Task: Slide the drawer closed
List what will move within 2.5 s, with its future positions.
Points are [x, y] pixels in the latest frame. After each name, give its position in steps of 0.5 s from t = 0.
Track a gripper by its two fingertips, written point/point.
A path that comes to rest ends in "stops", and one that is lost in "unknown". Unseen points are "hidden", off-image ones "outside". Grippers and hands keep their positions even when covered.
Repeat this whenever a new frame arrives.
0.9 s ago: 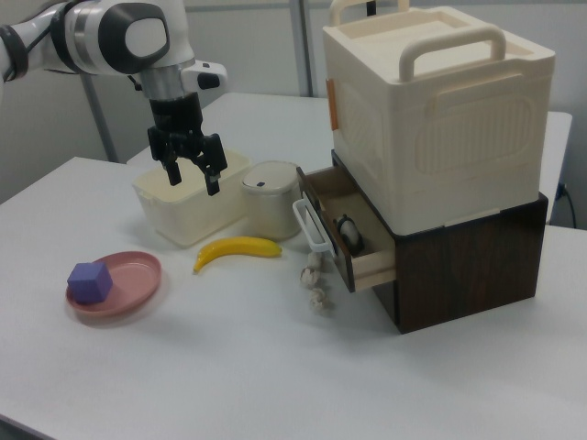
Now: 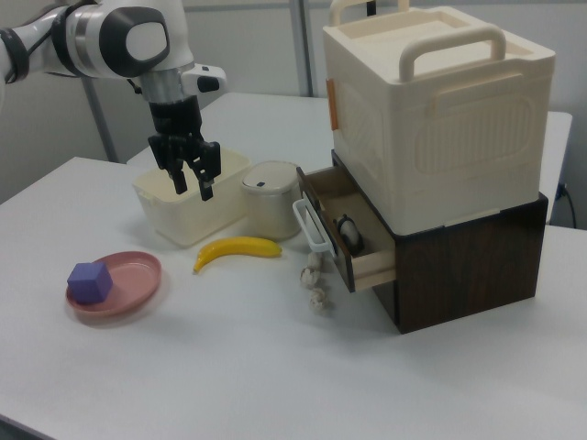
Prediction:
dark wooden drawer with white handle: [345, 225] [345, 225] [359, 222] [375, 219] [385, 217] [387, 216]
gripper: [211, 199]/[183, 192] [208, 206]/[208, 206] [260, 240]/[259, 240] [309, 231]/[309, 231] [344, 226]/[344, 225] [318, 215]/[316, 213]

